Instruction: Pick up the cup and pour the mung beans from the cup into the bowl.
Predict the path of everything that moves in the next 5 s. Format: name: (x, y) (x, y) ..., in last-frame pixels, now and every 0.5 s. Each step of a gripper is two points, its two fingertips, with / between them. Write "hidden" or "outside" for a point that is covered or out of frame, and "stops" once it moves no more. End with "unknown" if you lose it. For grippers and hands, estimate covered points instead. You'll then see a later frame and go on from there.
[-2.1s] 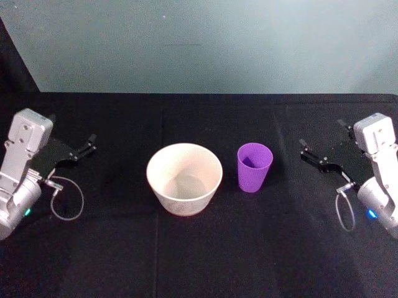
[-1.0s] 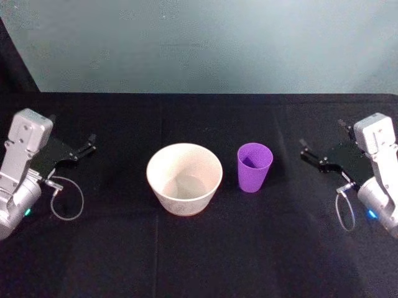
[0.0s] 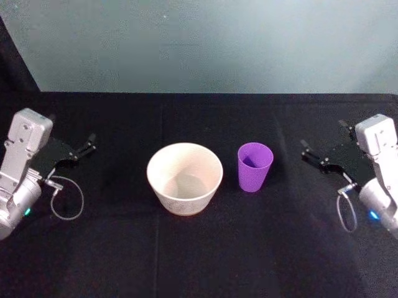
purple plastic cup: (254, 167) (254, 167) (254, 167) (254, 167) (254, 167) (254, 167) (253, 166) (255, 162) (260, 141) (263, 130) (263, 131)
robot's right gripper: (303, 145)/(339, 126) (308, 167)/(343, 145) (285, 185)/(315, 161) (256, 182)/(284, 158) (241, 177)/(267, 154) (236, 171)/(261, 150) (232, 172)/(258, 151) (236, 167)/(256, 150) (243, 141)/(264, 124) (243, 132)/(264, 114) (242, 133)/(264, 115)

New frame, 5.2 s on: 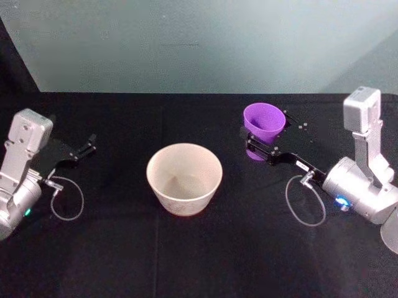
purple plastic cup: (263, 131) (263, 131) (263, 131) (263, 131) (263, 131) (263, 131) (263, 131) (263, 131) (261, 131) (256, 131) (237, 131)
robot's right gripper: (242, 133)/(264, 115) (243, 133)/(264, 115) (242, 133)/(264, 115) (242, 133)/(264, 115) (242, 133)/(264, 115) (242, 133)/(264, 115) (242, 133)/(264, 115) (242, 133)/(264, 115) (242, 133)/(264, 115) (237, 136)/(259, 116) (223, 142)/(240, 114)

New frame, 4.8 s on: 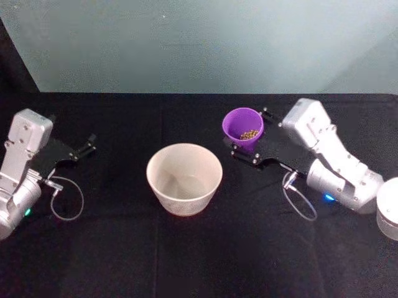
purple plastic cup: (244, 130) (226, 133) (216, 135) (212, 140) (210, 142) (207, 143) (205, 146) stops
green mung beans: (249, 137) hidden hidden (211, 149) (206, 151) (198, 155) (189, 165) (186, 177) (185, 183) stops
robot's right gripper: (229, 141)/(248, 116) (216, 148)/(226, 117) (208, 149)/(212, 118) (202, 152)/(200, 123) (201, 154)/(195, 126) (200, 155)/(192, 129) (198, 158)/(188, 133) stops

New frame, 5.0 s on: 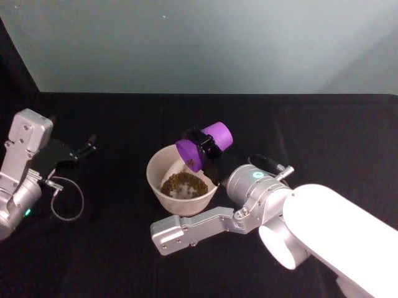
purple plastic cup: (204, 146) (204, 145) (200, 144) (197, 144) (193, 143) (193, 141) (225, 114) (255, 100) (262, 122) (257, 144) (254, 155)
robot's right gripper: (198, 158)/(187, 134) (198, 157)/(187, 134) (198, 156)/(186, 133) (198, 157)/(182, 137) (194, 152)/(173, 137) (195, 149)/(172, 136) (211, 126)/(209, 98) (248, 101)/(273, 77) (238, 126)/(261, 109) (238, 144)/(260, 132) (236, 157)/(256, 144)

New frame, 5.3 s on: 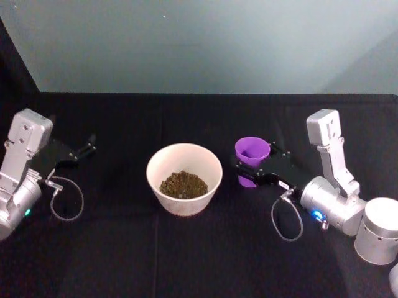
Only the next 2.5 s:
robot's right gripper: (233, 160)/(256, 146) (233, 153)/(262, 135) (261, 130)/(294, 114) (300, 142)/(336, 130) (301, 148)/(336, 136) (300, 148)/(336, 136)

